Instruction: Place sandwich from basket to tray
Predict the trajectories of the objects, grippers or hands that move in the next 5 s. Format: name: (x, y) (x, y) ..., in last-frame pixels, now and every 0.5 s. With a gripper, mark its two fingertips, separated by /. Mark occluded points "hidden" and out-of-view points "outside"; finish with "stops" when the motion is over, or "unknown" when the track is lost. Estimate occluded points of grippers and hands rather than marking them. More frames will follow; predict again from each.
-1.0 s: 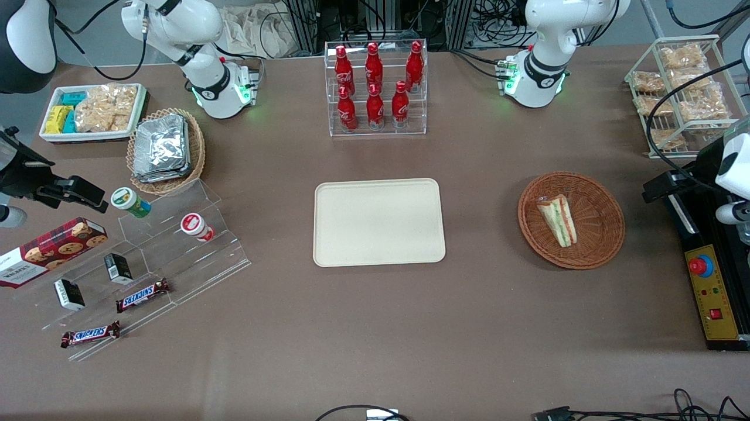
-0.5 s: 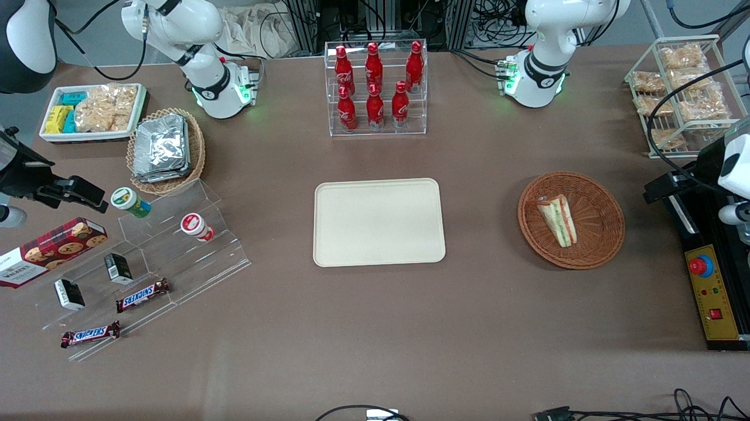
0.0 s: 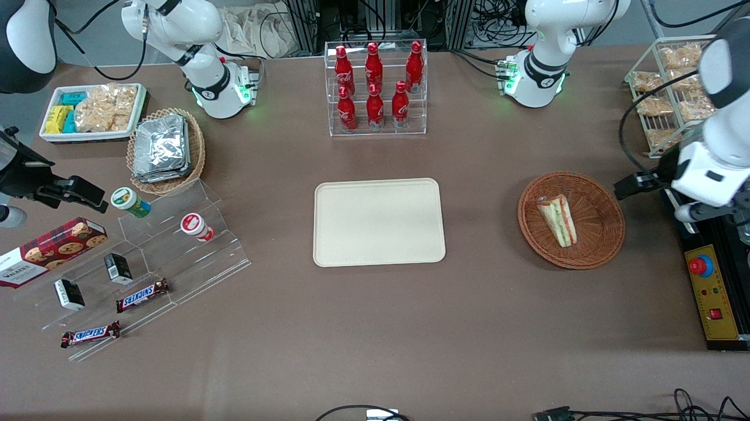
wrapped triangular sandwich: (558, 219) (558, 219) (558, 219) (558, 219) (557, 219) (554, 221) (568, 219) (559, 219) (525, 219) hidden hidden
gripper: (621, 195)/(664, 184) (590, 199)/(625, 189) (574, 217)/(606, 207) (558, 227)/(588, 217) (539, 230)/(567, 220) (542, 229)/(560, 223) (555, 224)/(561, 222) (598, 222)/(604, 220) (584, 226)/(590, 225) (455, 213)/(461, 212) (433, 232)/(438, 231)

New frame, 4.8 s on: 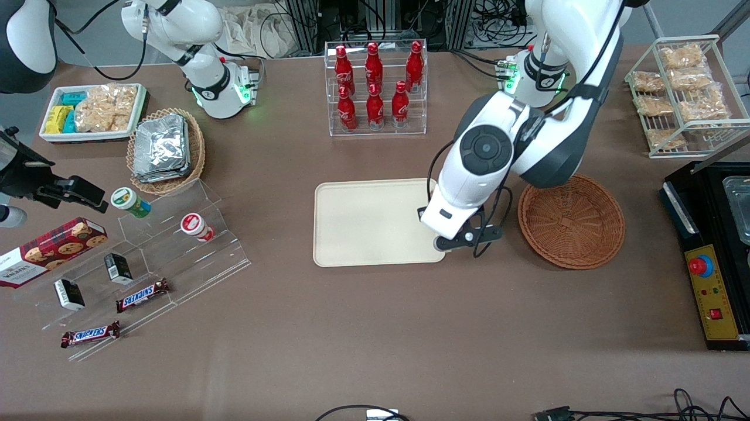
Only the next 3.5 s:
gripper: (439, 223)/(445, 222) (427, 236)/(432, 235) (421, 231)/(426, 230) (416, 231)/(432, 228) (420, 228)/(452, 222) (478, 241)/(518, 235) (584, 250)/(628, 240) (627, 232)/(671, 221)

